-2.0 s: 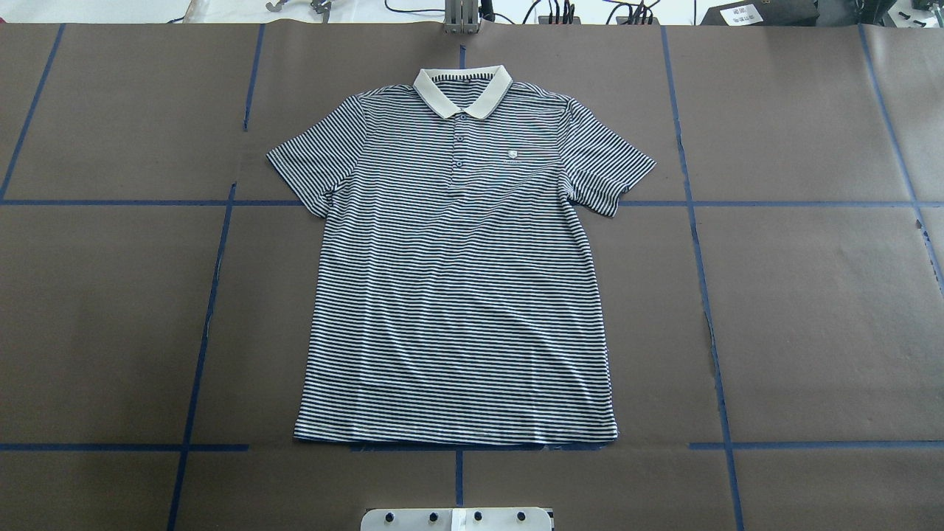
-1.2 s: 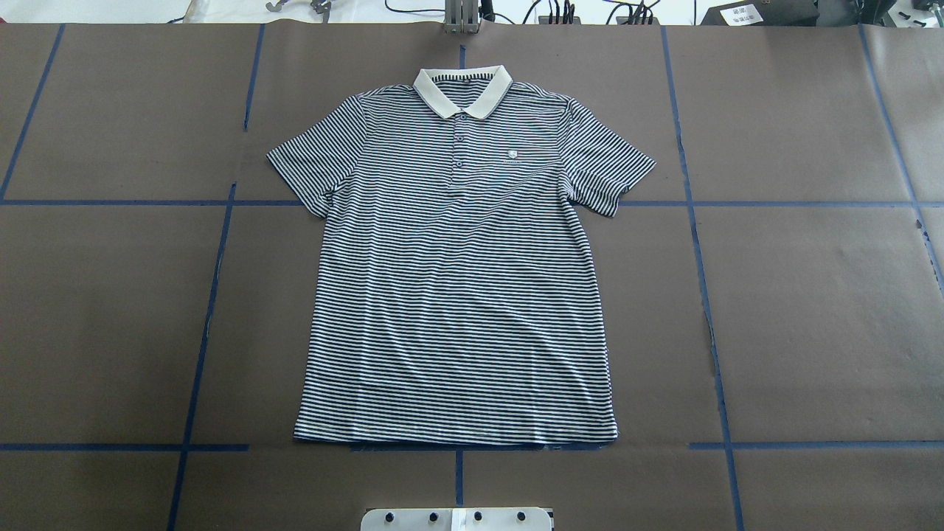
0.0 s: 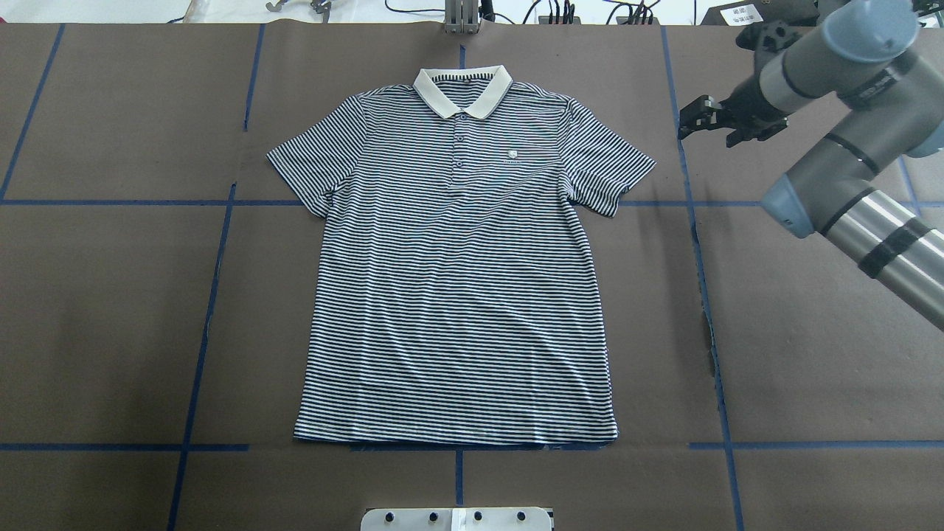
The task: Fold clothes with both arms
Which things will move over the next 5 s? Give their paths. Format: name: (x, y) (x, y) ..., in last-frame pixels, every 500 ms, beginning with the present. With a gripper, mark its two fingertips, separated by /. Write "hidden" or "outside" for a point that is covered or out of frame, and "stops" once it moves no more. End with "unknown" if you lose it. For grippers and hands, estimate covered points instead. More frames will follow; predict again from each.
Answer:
robot's left gripper: outside outside outside outside outside outside outside outside (30, 137)/(73, 141) (189, 147)/(240, 138) (231, 143)/(275, 137)
robot's right gripper: (653, 132)/(695, 143) (634, 143)/(671, 157) (631, 154)/(665, 167) (632, 161)/(655, 169) (631, 156)/(631, 156) (573, 132)/(573, 132) (528, 119)/(529, 120) (499, 101)/(529, 113) (530, 101)/(578, 123) (585, 120)/(632, 144) (601, 130)/(648, 153)

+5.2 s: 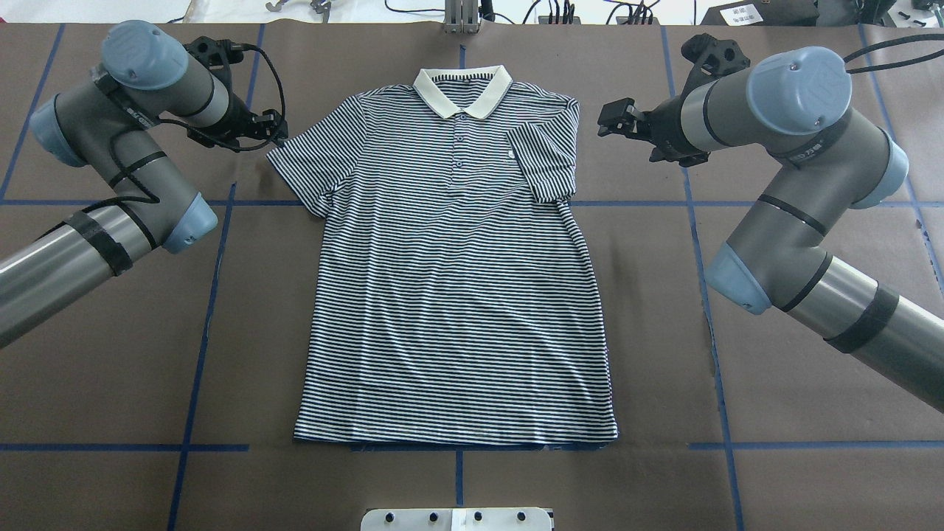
robot's left gripper: (241, 148)/(282, 144) (256, 154)/(287, 151) (277, 147)/(286, 147) (322, 137)/(323, 137) (384, 139)/(385, 139) (396, 133)/(404, 131) (381, 163)/(421, 152) (370, 173)/(411, 162) stops
robot's right gripper: (602, 131)/(649, 154) (602, 131)/(649, 154) (602, 131)/(649, 154) (601, 130)/(648, 154) (600, 134)/(647, 157) (592, 144)/(639, 167) (566, 231)/(613, 256) (542, 357)/(589, 384) (566, 403)/(608, 431) (582, 416)/(623, 443) (587, 421)/(615, 440)

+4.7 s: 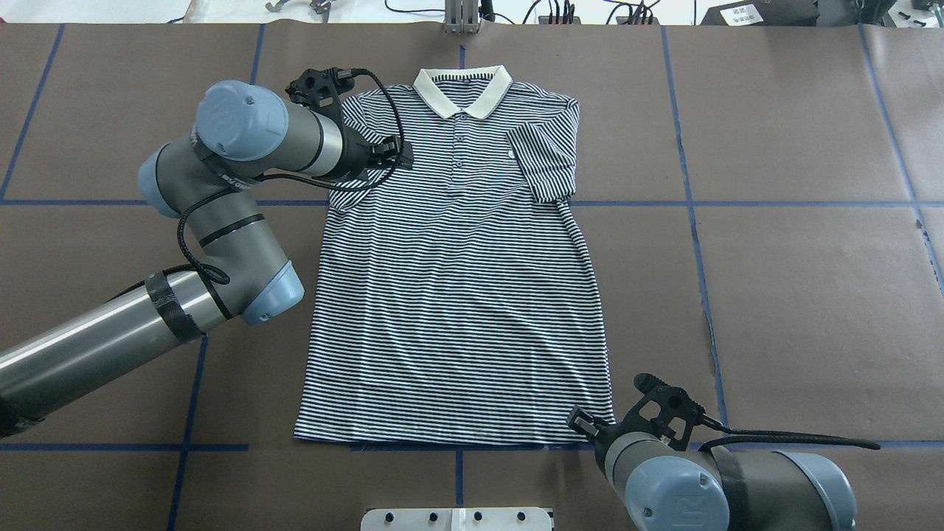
striped polo shirt: (457, 270) (457, 270) (457, 270) (459, 270) (461, 272) (462, 273) (462, 273) (462, 273) (462, 274) (463, 275) (466, 298)
robot's left gripper: (369, 174)/(409, 163) (366, 175)/(406, 165) (368, 181)/(408, 170) (341, 277)/(383, 265) (295, 395)/(337, 381) (292, 439)/(330, 427) (294, 442)/(326, 432) (296, 444)/(328, 435) (299, 443)/(327, 435) (318, 435)/(318, 435) (315, 460)/(315, 460)
robot's right gripper: (583, 418)/(622, 443) (592, 424)/(608, 436) (596, 428)/(597, 428) (610, 433)/(611, 434) (617, 439)/(618, 440) (617, 440)/(619, 441) (617, 440)/(619, 441) (617, 440)/(618, 441) (616, 440)/(618, 441) (616, 442)/(617, 442) (620, 467)/(622, 468)

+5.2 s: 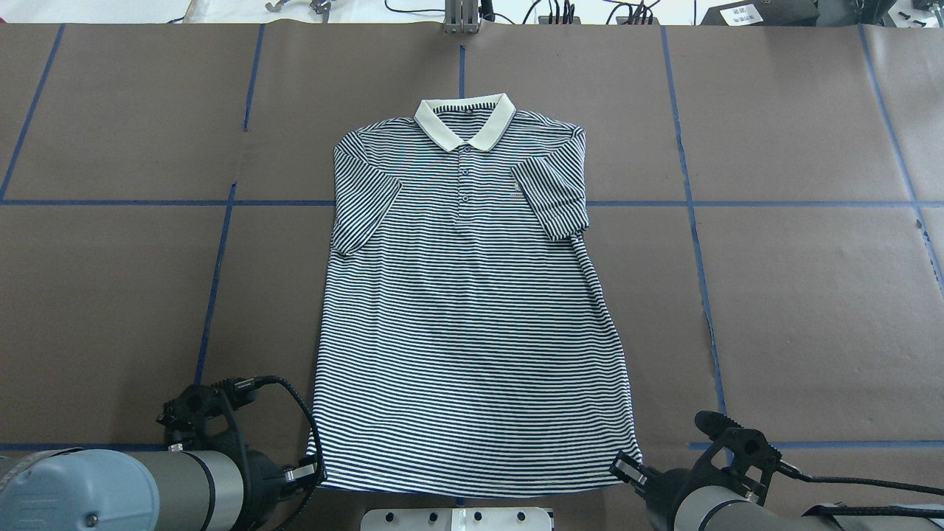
striped polo shirt: (468, 313) (465, 265) (466, 227) (465, 206) (463, 203) stops
robot's left gripper: (310, 477)/(311, 477) (334, 377)/(335, 377) (331, 212)/(332, 212) (315, 140)/(315, 139) (323, 128)/(324, 128) (322, 131)/(327, 130) (322, 129)/(335, 125) (315, 136)/(330, 132) stops
robot's right gripper: (627, 467)/(628, 468) (618, 363)/(619, 364) (596, 212)/(597, 212) (590, 138)/(591, 138) (582, 130)/(583, 130) (578, 128)/(585, 132) (565, 131)/(585, 142) (570, 214)/(598, 232) (585, 245)/(613, 264) (586, 260)/(615, 279) (585, 262)/(612, 280)

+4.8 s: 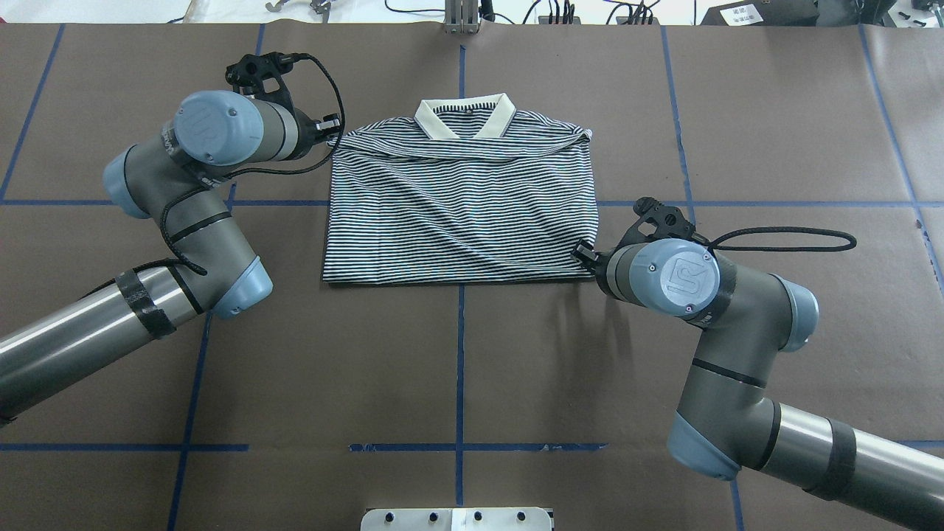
striped polo shirt: (460, 198) (460, 198) (460, 197) (469, 202) (492, 241) (516, 289) (540, 336) stops
robot's left gripper: (315, 139)/(330, 134) (315, 139)/(329, 135) (314, 139)/(329, 135) (315, 139)/(330, 134) (317, 137)/(332, 133) (338, 170)/(355, 164) (358, 288)/(378, 278) (367, 347)/(391, 337) (365, 344)/(389, 335) (365, 339)/(388, 330) (372, 337)/(391, 329)
robot's right gripper: (585, 262)/(613, 280) (587, 263)/(611, 279) (598, 267)/(599, 267) (619, 281)/(619, 281) (642, 409)/(643, 410) (629, 496)/(658, 514) (621, 375)/(675, 421) (629, 339)/(682, 383) stops

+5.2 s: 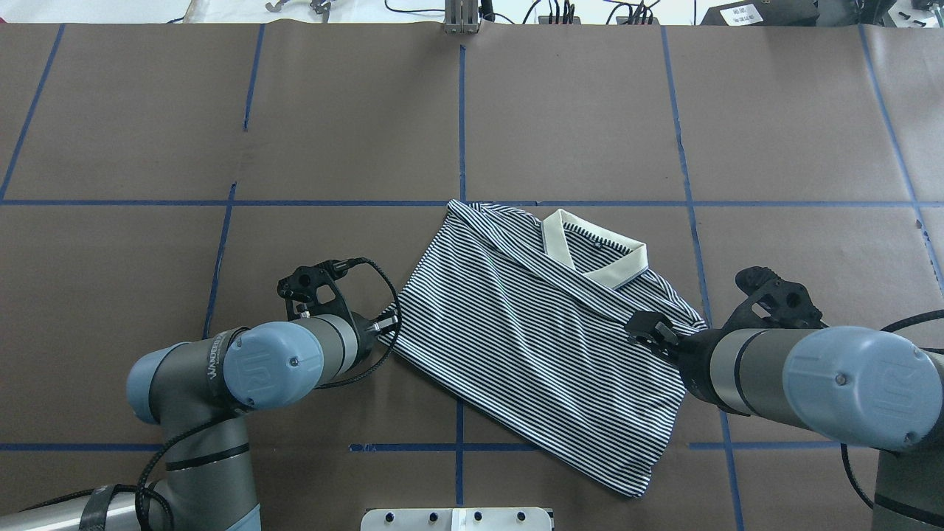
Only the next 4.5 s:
striped polo shirt: (543, 341) (502, 325) (452, 285) (417, 246) stops
robot's left gripper: (379, 327)/(379, 327) (324, 271)/(325, 271) (320, 153)/(321, 153) (311, 100)/(321, 98) (293, 125)/(309, 122) (295, 138)/(310, 135) (297, 142)/(312, 139) (300, 144)/(315, 141) stops
robot's right gripper: (634, 336)/(686, 379) (632, 336)/(685, 379) (631, 335)/(683, 378) (591, 319)/(641, 361) (502, 321)/(557, 345) (455, 340)/(513, 342) (455, 350)/(510, 343) (503, 349)/(557, 337) (531, 320)/(586, 308) (455, 270)/(510, 261)

